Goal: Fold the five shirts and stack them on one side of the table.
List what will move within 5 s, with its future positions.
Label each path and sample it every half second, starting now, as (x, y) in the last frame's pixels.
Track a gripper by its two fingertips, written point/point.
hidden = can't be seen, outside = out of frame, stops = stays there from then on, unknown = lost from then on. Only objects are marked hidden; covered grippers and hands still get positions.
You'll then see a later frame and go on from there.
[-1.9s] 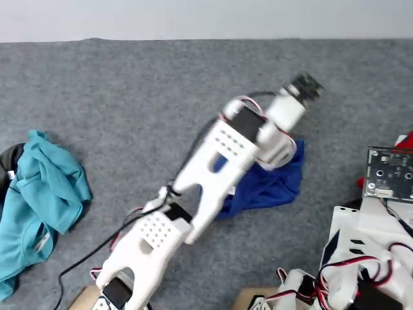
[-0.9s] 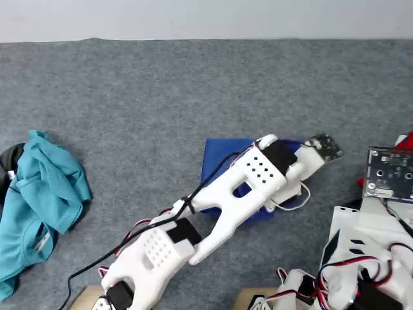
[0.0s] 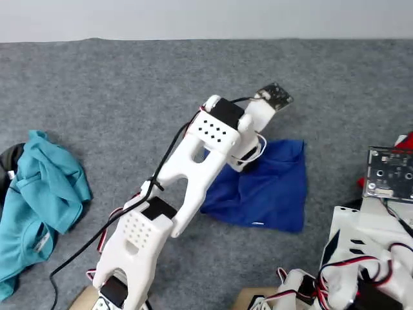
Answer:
left gripper: (249, 169)/(234, 156) (259, 169)/(247, 157) (256, 165)/(249, 159) (277, 189)/(272, 184) (288, 210)/(284, 205) (257, 169)/(252, 165) (166, 138)/(160, 136) (84, 148)/(76, 148) (49, 156)/(42, 157) stops
right gripper: (356, 210)/(363, 211) (356, 210)/(363, 211) (356, 210)/(363, 211) (356, 210)/(363, 211) (356, 210)/(363, 211) (356, 210)/(363, 211) (325, 216)/(333, 216) (299, 196)/(307, 196) (295, 194)/(305, 195) (294, 191)/(304, 191) (292, 201)/(305, 203)

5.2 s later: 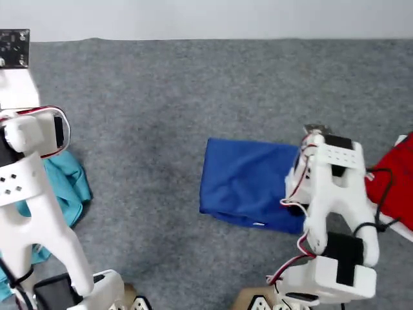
blue shirt: (254, 185) (256, 186) (257, 186) (257, 186) (257, 186) (257, 185) (257, 185) (257, 185) (256, 184) (263, 176) (270, 161)
right gripper: (294, 212)/(308, 215) (287, 218)/(303, 220) (280, 223)/(298, 224) (294, 198)/(309, 200) (300, 176)/(313, 177) (299, 160)/(312, 161) (285, 171)/(305, 176) (267, 181)/(290, 184) (267, 182)/(289, 180) (282, 168)/(296, 162) (296, 146)/(303, 140)

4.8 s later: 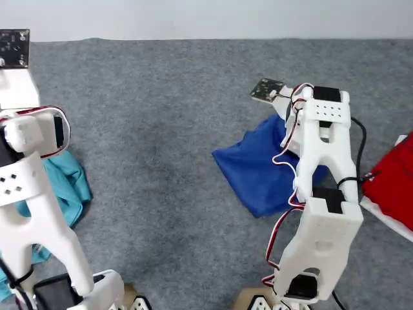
blue shirt: (273, 165) (267, 154) (271, 141) stops
left gripper: (48, 158)/(41, 159) (48, 158)/(41, 159) (48, 158)/(41, 159) (62, 174)/(54, 174) (75, 189)/(68, 190) (89, 201)/(81, 201) (102, 210)/(94, 209) (110, 216)/(102, 215) (111, 218)/(104, 217) (113, 218)/(105, 219) (114, 218)/(106, 221)
right gripper: (299, 150)/(306, 145) (292, 139)/(297, 131) (300, 129)/(309, 124) (292, 133)/(306, 131) (284, 138)/(303, 137) (280, 138)/(301, 141) (279, 137)/(300, 143) (282, 138)/(302, 148) (287, 142)/(307, 153) (288, 145)/(307, 155) (289, 147)/(308, 157)

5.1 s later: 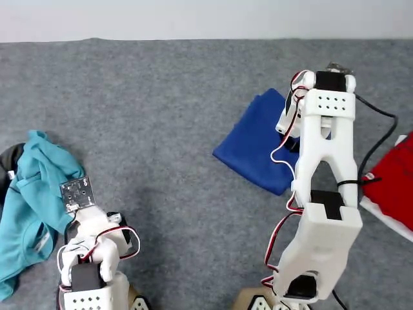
blue shirt: (271, 141) (271, 141) (271, 141) (271, 141) (271, 141) (271, 141) (270, 140) (272, 138) (284, 138) (325, 134) (357, 130)
right gripper: (289, 148)/(308, 157) (289, 148)/(308, 157) (289, 149)/(308, 158) (286, 147)/(305, 156) (279, 139)/(299, 150) (277, 145)/(295, 156) (282, 145)/(295, 152) (285, 143)/(293, 146) (303, 141)/(311, 143) (343, 137)/(350, 138) (374, 133)/(380, 135)

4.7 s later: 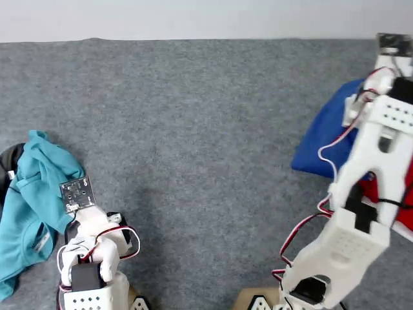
blue shirt: (348, 131) (362, 129) (376, 126) (389, 123) (406, 142) (407, 183) stops
right gripper: (365, 134)/(372, 136) (380, 133)/(386, 134) (395, 131)/(399, 133) (410, 129)/(412, 131) outside outside outside outside outside outside outside

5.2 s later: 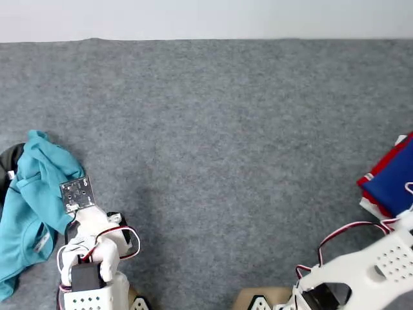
left gripper: (114, 218)/(106, 221) (114, 218)/(106, 221) (114, 218)/(106, 221) (114, 218)/(106, 221) (104, 214)/(97, 217) (88, 208)/(80, 210) (72, 201)/(64, 203) (47, 171)/(37, 174) (83, 178)/(42, 173) (65, 173)/(47, 172) (61, 161)/(54, 160)
right gripper: outside outside outside (397, 180)/(404, 185) (393, 183)/(400, 188) (387, 188)/(394, 193) (381, 193)/(388, 198) stops

